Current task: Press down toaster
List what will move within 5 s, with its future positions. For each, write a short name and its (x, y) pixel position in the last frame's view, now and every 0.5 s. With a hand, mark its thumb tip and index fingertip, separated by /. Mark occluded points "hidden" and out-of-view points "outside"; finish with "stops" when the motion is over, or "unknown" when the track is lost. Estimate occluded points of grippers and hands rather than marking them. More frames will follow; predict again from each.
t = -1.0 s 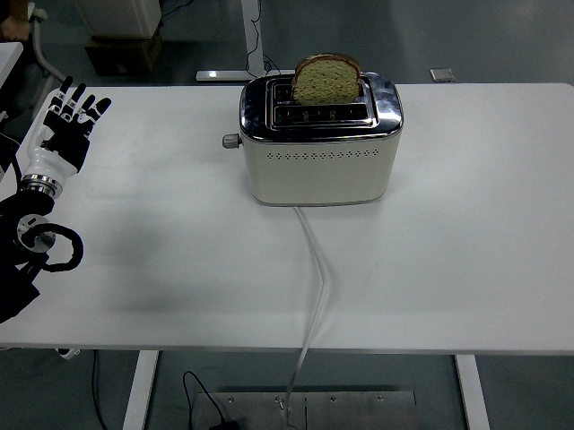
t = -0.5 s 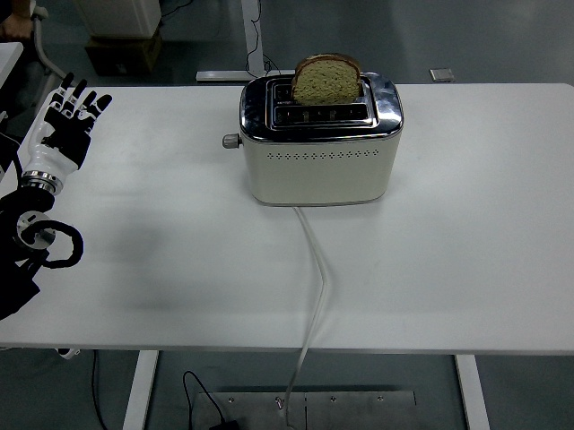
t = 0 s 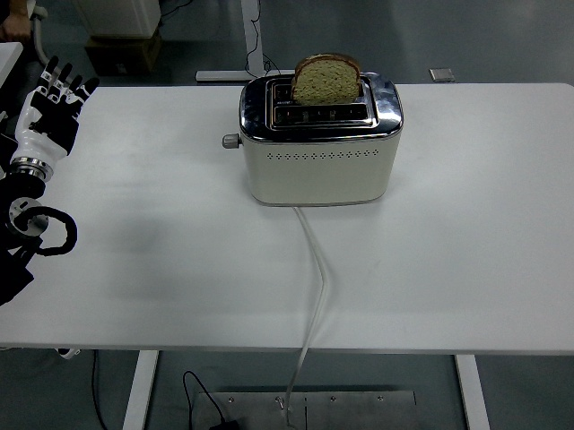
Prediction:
black and white robot hand: (97, 80)/(56, 57) (100, 82)/(61, 55) (110, 110)/(73, 64) (128, 141)/(107, 77) (149, 165)/(147, 91) (163, 180)/(177, 103) (171, 195)/(195, 119) (173, 202)/(201, 127) (184, 206)/(212, 132) (198, 212)/(226, 139) (203, 215)/(232, 143)

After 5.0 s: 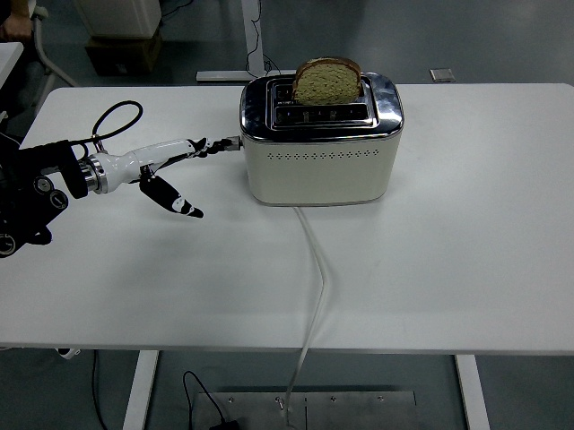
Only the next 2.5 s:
black and white robot hand: (203, 215)/(231, 142) (209, 219)/(236, 145) (209, 230)/(234, 157) (206, 239)/(229, 169) (185, 191)/(182, 125) (131, 136)/(102, 86)

